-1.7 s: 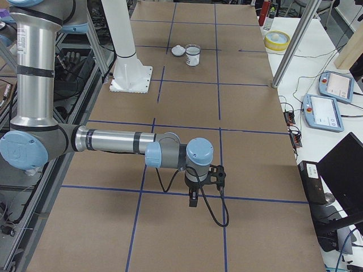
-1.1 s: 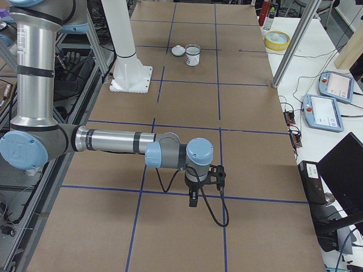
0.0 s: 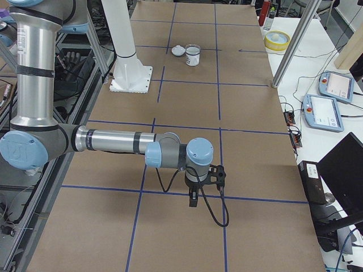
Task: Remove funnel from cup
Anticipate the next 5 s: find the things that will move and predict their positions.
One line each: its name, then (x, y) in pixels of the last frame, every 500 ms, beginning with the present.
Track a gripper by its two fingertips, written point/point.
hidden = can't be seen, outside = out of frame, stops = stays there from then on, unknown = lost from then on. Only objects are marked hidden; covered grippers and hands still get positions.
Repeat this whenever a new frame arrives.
clear glass funnel: (193, 49) (193, 49) (193, 49) (193, 49) (193, 49) (193, 49) (193, 49) (198, 37) (207, 29) (225, 36) (234, 42)
robot's left gripper: outside (216, 4)/(215, 6) (212, 26)/(213, 29) (201, 43)/(203, 48) (194, 50)/(195, 56) (192, 53)/(193, 57) (192, 53)/(192, 54) (195, 40)/(195, 40) (211, 27)/(211, 27) (232, 32)/(232, 32) (240, 41)/(241, 41)

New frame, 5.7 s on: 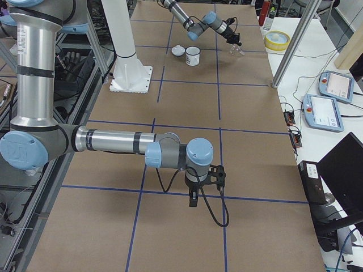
robot's left gripper: (239, 47)/(240, 47) (237, 46)/(243, 43) (224, 36)/(230, 35) (199, 21)/(202, 23) (183, 26)/(184, 30) (182, 37)/(183, 43) (180, 45)/(181, 51) (178, 45)/(179, 51) (177, 45)/(177, 51) stops

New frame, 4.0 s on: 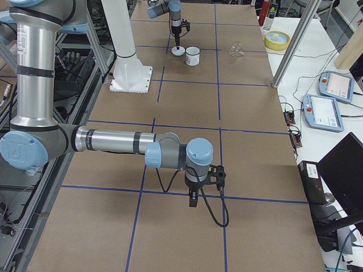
white lid with knob: (178, 50) (178, 50) (178, 50) (178, 50) (179, 50) (181, 47) (185, 42) (187, 39) (190, 37) (191, 41) (193, 45)
robot's left gripper: (176, 45)/(177, 51) (176, 47)/(176, 52) (176, 47)/(177, 52) (177, 48)/(177, 52) (177, 49)/(177, 51) (179, 48)/(179, 50) (183, 43)/(184, 45) (184, 31)/(185, 33) (188, 34)/(188, 36) (190, 40)/(191, 43) (191, 43)/(192, 46)

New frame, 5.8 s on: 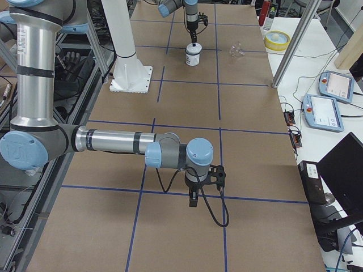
robot's left gripper: (192, 45)/(193, 48) (192, 45)/(193, 48) (192, 46)/(192, 49) (192, 47)/(193, 50) (192, 46)/(193, 51) (194, 38)/(196, 44) (207, 15)/(206, 21) outside/(207, 0) outside outside outside

